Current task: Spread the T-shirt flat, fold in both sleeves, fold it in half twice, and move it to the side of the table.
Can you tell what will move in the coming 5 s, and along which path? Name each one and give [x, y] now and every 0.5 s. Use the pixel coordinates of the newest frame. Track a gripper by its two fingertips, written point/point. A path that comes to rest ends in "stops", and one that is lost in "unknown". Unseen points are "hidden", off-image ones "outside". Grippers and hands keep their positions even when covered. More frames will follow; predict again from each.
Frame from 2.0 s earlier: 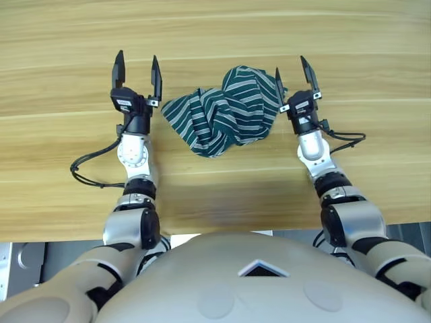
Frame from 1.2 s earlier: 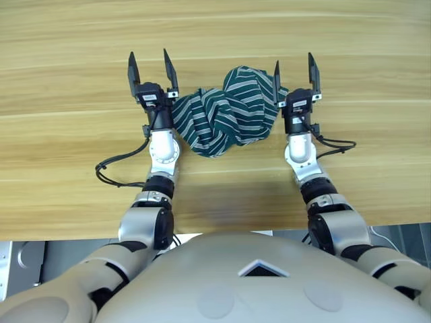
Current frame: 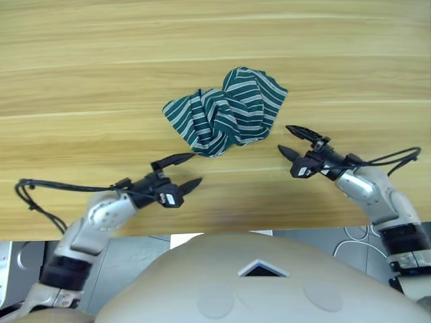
green striped T-shirt: [226, 112] [226, 110] [226, 111] [226, 111] [226, 111] [226, 111] [226, 111] [226, 110] [226, 110] [240, 137] [230, 52]
left gripper: [195, 154]/[202, 178] [207, 126]/[210, 148] [185, 132]/[189, 153] [187, 125]/[192, 147] [190, 125]/[194, 148] [189, 124]/[192, 147] [188, 120]/[191, 140] [190, 116]/[193, 133] [193, 125]/[193, 129] [167, 127]/[168, 131] [93, 0]/[101, 0]
right gripper: [286, 126]/[277, 145] [269, 107]/[263, 128] [262, 112]/[259, 133] [258, 114]/[255, 133] [257, 121]/[256, 130] [258, 124]/[257, 128] [257, 122]/[257, 126] [257, 120]/[257, 124] [256, 120]/[256, 124] [315, 124]/[313, 129] [358, 0]/[353, 0]

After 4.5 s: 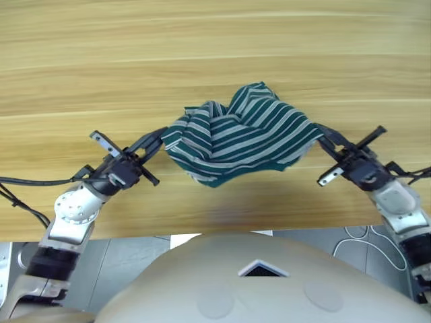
green striped T-shirt: [240, 137] [230, 52] hidden [232, 85] [232, 88] [232, 86] [220, 110] [197, 128] [193, 131] [202, 125] [206, 121]
left gripper: [167, 127]/[168, 131] [93, 0]/[101, 0] outside [172, 120]/[175, 125] [172, 129]/[181, 144] [212, 113]/[210, 130] [196, 136]/[196, 156] [176, 137]/[184, 159] [170, 93]/[191, 123] [181, 81]/[204, 111] [186, 77]/[208, 104]
right gripper: [315, 124]/[313, 129] [358, 0]/[353, 0] outside [295, 131]/[292, 137] [298, 133]/[290, 144] [313, 97]/[300, 112] [305, 74]/[292, 90] [305, 54]/[292, 69] [264, 38]/[256, 56] [268, 43]/[263, 53] [269, 37]/[261, 44]

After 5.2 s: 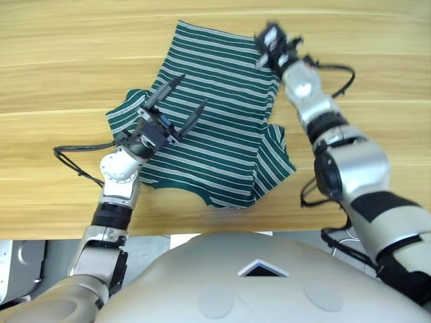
green striped T-shirt: [207, 120] [211, 129] [211, 129] [198, 122] [185, 116] [185, 111] [214, 112] [216, 113] stops
left gripper: [185, 74]/[207, 100] [139, 19]/[168, 42] [205, 49]/[205, 72] [165, 32]/[176, 46] [124, 14]/[147, 21] [81, 0]/[116, 1] [71, 25]/[101, 34] [113, 95]/[128, 114] [126, 140]/[133, 158] [121, 128]/[130, 146] [130, 120]/[136, 135]
right gripper: [264, 31]/[255, 38] [300, 120]/[290, 131] [375, 36]/[355, 44] [327, 64]/[312, 74] [278, 93]/[269, 104] [253, 114]/[248, 128] [312, 93]/[299, 106] [361, 45]/[338, 58] [391, 20]/[364, 32] [392, 27]/[366, 39] [393, 30]/[367, 42]

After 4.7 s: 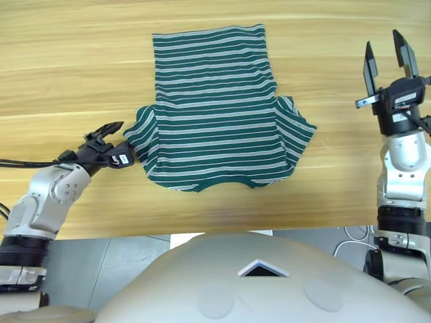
left gripper: [124, 122]/[132, 140] [134, 119]/[139, 131] [145, 117]/[146, 122] [162, 113]/[164, 122] [181, 109]/[186, 123] [181, 93]/[191, 112] [176, 74]/[192, 96] [171, 55]/[194, 81] [176, 57]/[198, 84] [188, 74]/[206, 100] [195, 96]/[208, 119]
right gripper: [395, 29]/[368, 41] [392, 30]/[366, 42] [390, 32]/[364, 43] [381, 37]/[356, 47] [370, 43]/[347, 53] [353, 63]/[336, 72] [334, 88]/[325, 95] [315, 113]/[313, 117] [307, 113]/[307, 117] [285, 113]/[285, 117] [265, 116]/[266, 121]

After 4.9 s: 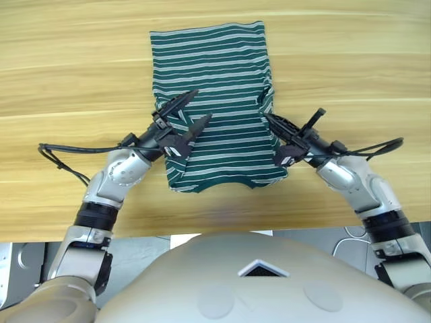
green striped T-shirt: [217, 108] [217, 108] [217, 108] [217, 108] [217, 108] [216, 107] [218, 119] [219, 118] [219, 99] [219, 91] [220, 82]
left gripper: [199, 90]/[212, 114] [182, 117]/[191, 140] [164, 143]/[170, 167] [175, 158]/[174, 183] [181, 163]/[179, 182] [178, 169]/[178, 175] [181, 180]/[180, 184] [178, 161]/[177, 165] [167, 108]/[169, 113] [164, 79]/[166, 83] [160, 49]/[164, 54]
right gripper: [263, 113]/[264, 117] [274, 129]/[274, 138] [285, 146]/[283, 159] [284, 154]/[282, 170] [278, 159]/[279, 171] [276, 162]/[277, 167] [283, 174]/[283, 178] [287, 158]/[286, 162] [283, 103]/[281, 109] [277, 65]/[272, 75] [271, 26]/[263, 40]

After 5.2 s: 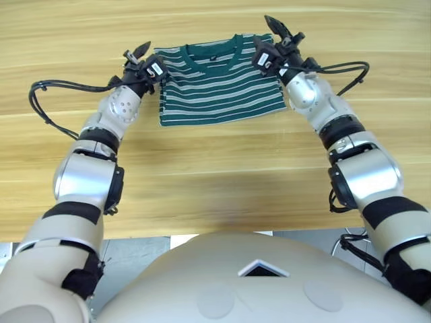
green striped T-shirt: [220, 81] [220, 99] [223, 127] [222, 126] [222, 126] [222, 126] [223, 131] [224, 135] [224, 137] stops
left gripper: [150, 42]/[162, 58] [102, 34]/[121, 46] [109, 43]/[130, 56] [154, 81]/[167, 97] [199, 119]/[203, 137] [208, 113]/[215, 134] [223, 154]/[224, 175] [221, 173]/[221, 193] [175, 157]/[179, 177] [170, 165]/[172, 184] [190, 182]/[188, 201]
right gripper: [265, 15]/[255, 36] [212, 106]/[210, 126] [239, 140]/[236, 159] [259, 127]/[252, 146] [280, 113]/[269, 133] [257, 135]/[251, 155] [251, 149]/[247, 170] [257, 151]/[252, 172] [288, 149]/[282, 168] [287, 158]/[286, 174] [272, 171]/[275, 185]

